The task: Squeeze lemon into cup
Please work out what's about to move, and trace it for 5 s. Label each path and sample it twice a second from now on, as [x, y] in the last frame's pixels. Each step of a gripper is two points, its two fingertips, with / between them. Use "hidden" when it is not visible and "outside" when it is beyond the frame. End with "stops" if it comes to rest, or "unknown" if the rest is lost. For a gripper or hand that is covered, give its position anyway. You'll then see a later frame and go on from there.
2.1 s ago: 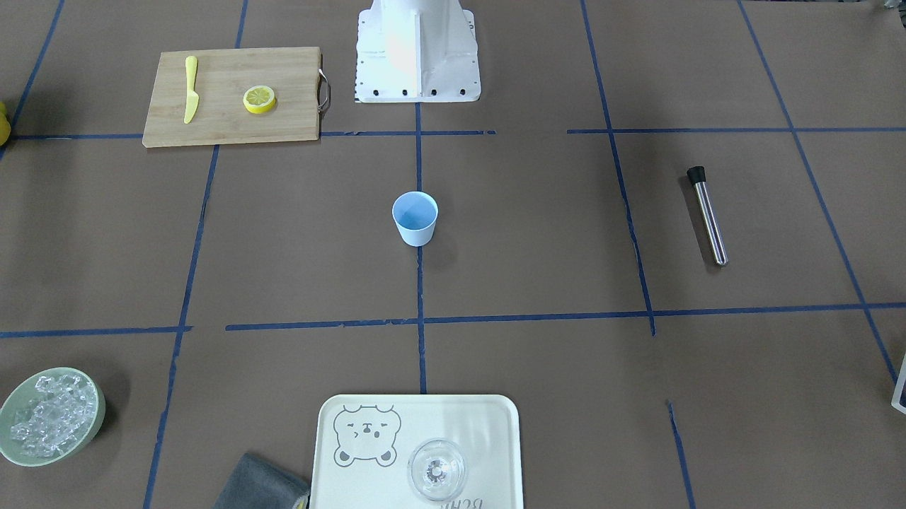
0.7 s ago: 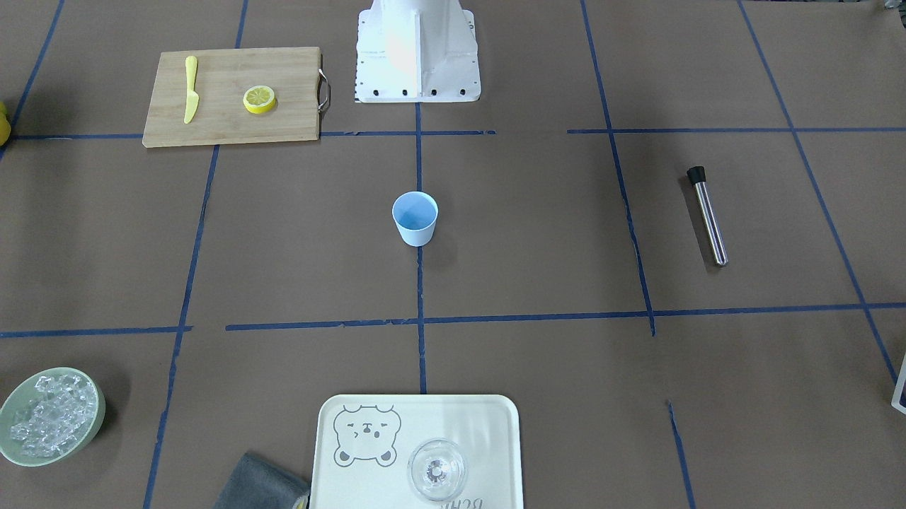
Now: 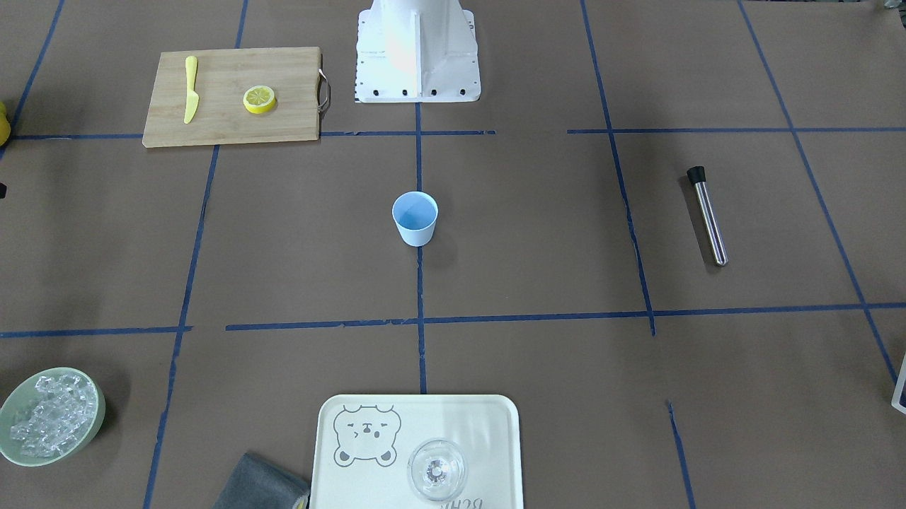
robot's left gripper: outside outside outside/[901, 181] stops
robot's right gripper: outside [118, 158]/[62, 169] [226, 116]/[177, 124] [275, 86]/[230, 93] [279, 89]/[235, 94] [283, 95]/[240, 99] [280, 98]/[239, 102] [277, 102]/[242, 105] stops

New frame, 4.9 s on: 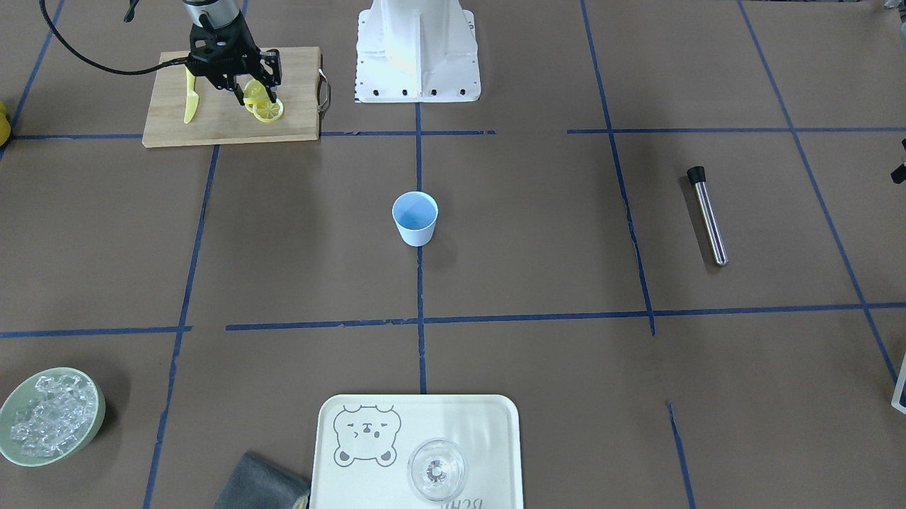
yellow lemon slice: [256, 95] [278, 102] [303, 113] [372, 160] [411, 189] [411, 195] [412, 204] [414, 216] stops
robot's left gripper: outside/[895, 181] outside/[895, 181] outside/[895, 181] outside/[895, 180] outside/[894, 179] outside/[895, 179] outside/[894, 180] outside/[855, 203] [790, 230]/[745, 232] [742, 226]/[698, 228] [730, 230]/[687, 232]
robot's right gripper: [272, 102]/[245, 104] [284, 101]/[256, 105] [332, 129]/[302, 131] [399, 171]/[367, 170] [430, 204]/[397, 200] [429, 208]/[395, 203] [430, 206]/[393, 201] [429, 204]/[385, 198] [350, 199]/[299, 197] [307, 198]/[255, 198] [304, 197]/[252, 196]

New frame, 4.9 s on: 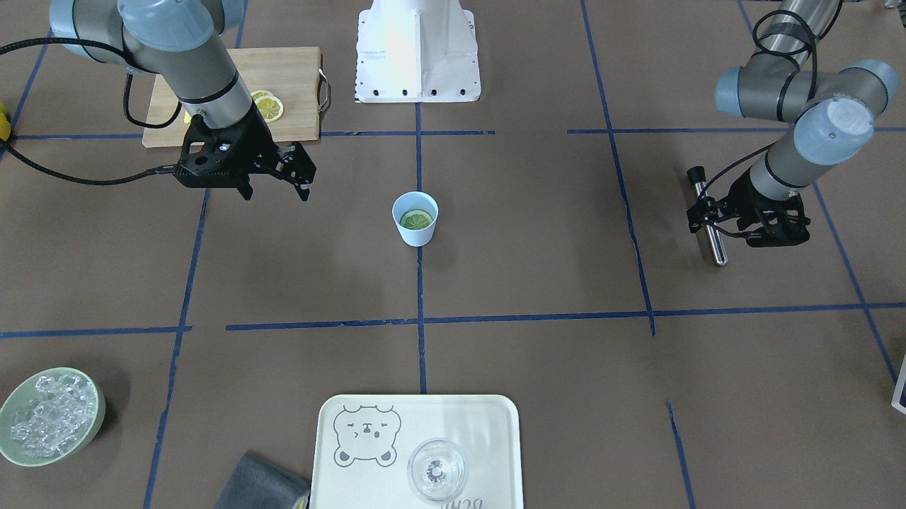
steel muddler with black tip: [708, 216] [699, 213] [690, 210] [653, 204] [532, 189] [447, 181] [430, 186] [413, 191] [403, 198] [405, 208] [406, 210]
robot's left gripper: [732, 229]/[688, 231] [721, 236]/[690, 236] [704, 235]/[690, 234] [643, 232]/[628, 227] [516, 204]/[500, 193] [435, 194]/[418, 182] [425, 206]/[407, 197] [405, 209]/[388, 200] [402, 211]/[385, 202] [405, 221]/[388, 213] [405, 222]/[389, 214]
robot's right gripper: [304, 197]/[252, 197] [305, 194]/[253, 194] [305, 193]/[253, 193] [301, 195]/[249, 195] [288, 199]/[236, 197] [235, 212]/[179, 211] [215, 215]/[159, 214] stops

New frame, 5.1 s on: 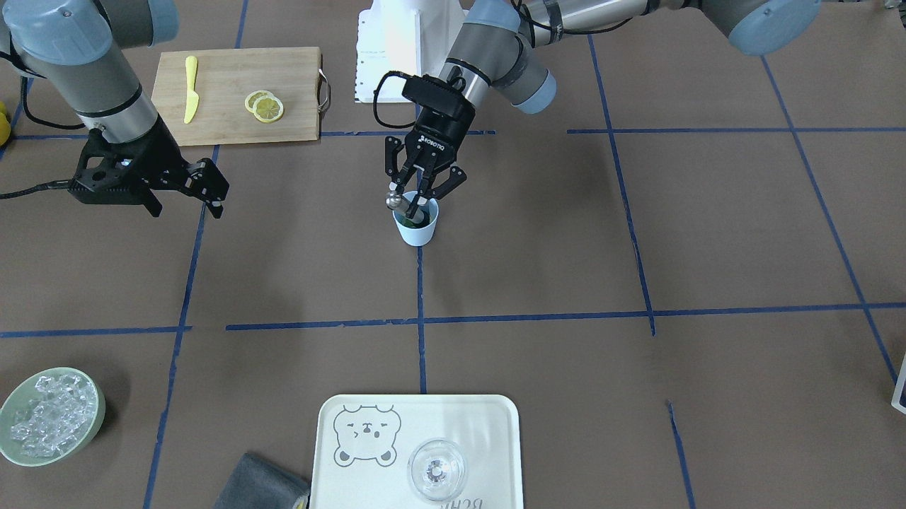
steel muddler with black tip: [406, 211] [404, 198] [402, 186] [422, 187] [505, 226] [621, 253] [677, 247] [718, 232] [745, 224] stops
robot's left gripper: [405, 222]/[389, 214] [402, 218]/[386, 210] [391, 191]/[374, 182] [409, 191]/[391, 180] [501, 239]/[483, 229] [621, 267]/[604, 259] [725, 250]/[708, 245] [755, 233]/[739, 233] [753, 245]/[737, 246] stops
robot's right gripper: [217, 214]/[161, 213] [219, 210]/[163, 209] [218, 207]/[162, 207] [210, 209]/[153, 209] [208, 210]/[151, 209] [208, 210]/[151, 209] [203, 211]/[147, 209] [191, 210]/[134, 209] stops

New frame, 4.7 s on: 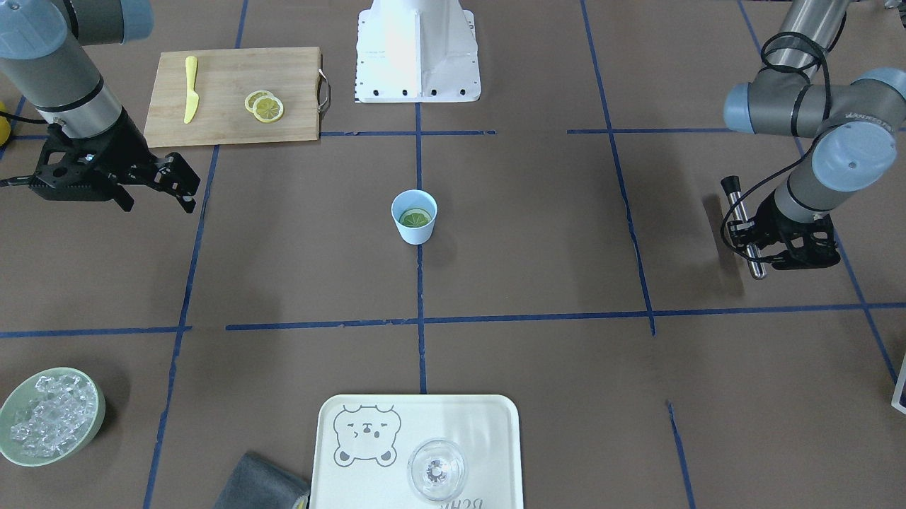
robot's left gripper: [752, 247]/[737, 248] [752, 249]/[737, 250] [761, 248]/[732, 250] [772, 244]/[723, 245] [854, 230]/[802, 221] outside/[898, 187] outside outside outside outside outside
robot's right gripper: [189, 209]/[132, 208] [190, 209]/[133, 208] [191, 209]/[134, 208] [186, 209]/[129, 209] [102, 212]/[39, 216] outside outside outside stops

